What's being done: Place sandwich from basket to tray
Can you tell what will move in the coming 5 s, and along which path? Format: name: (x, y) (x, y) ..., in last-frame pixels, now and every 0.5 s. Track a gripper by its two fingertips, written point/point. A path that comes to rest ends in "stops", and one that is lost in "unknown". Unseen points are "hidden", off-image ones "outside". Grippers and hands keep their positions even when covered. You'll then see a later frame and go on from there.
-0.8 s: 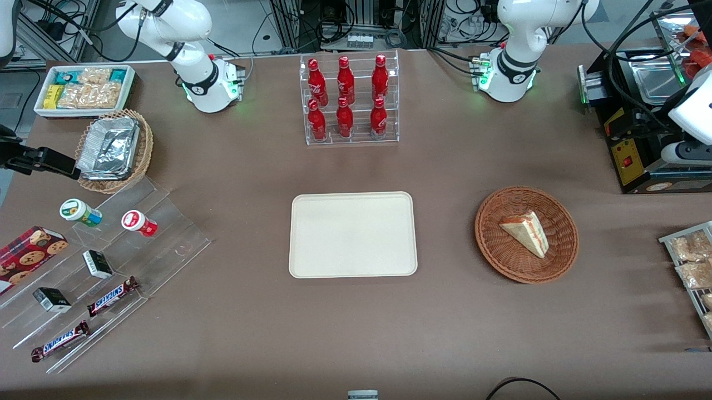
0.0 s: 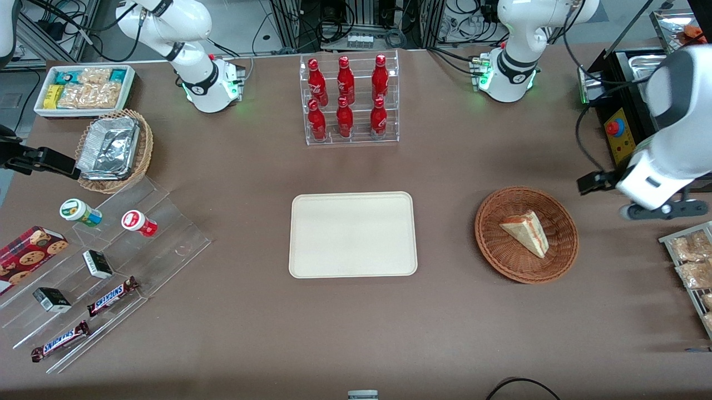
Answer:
triangular sandwich: (527, 232) (527, 233) (527, 233) (527, 233) (527, 234) (512, 234) (459, 227) (407, 220) (367, 225) (350, 230) (346, 229)
gripper: (583, 192)/(624, 187) (545, 218)/(572, 202) (535, 224)/(557, 207) (525, 235)/(545, 217) (515, 233)/(533, 217) (523, 230)/(530, 223) (503, 202)/(509, 200) (404, 195)/(411, 195) (358, 201)/(364, 201) (346, 215)/(351, 215) (343, 217)/(353, 217)

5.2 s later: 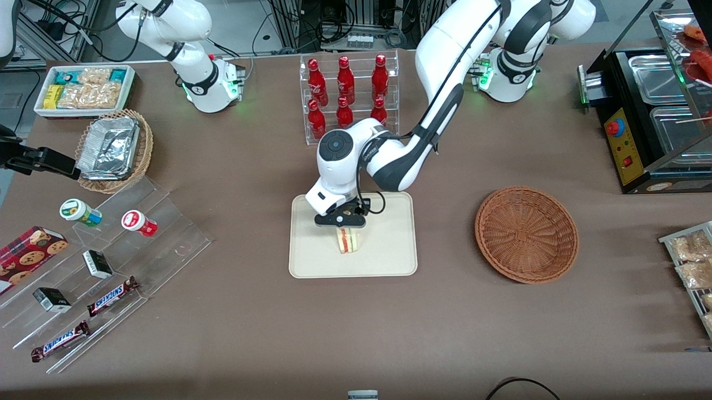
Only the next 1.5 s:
gripper: (336, 218)/(356, 219) (362, 205)/(397, 200) (444, 185)/(485, 174) (548, 166)/(594, 157)

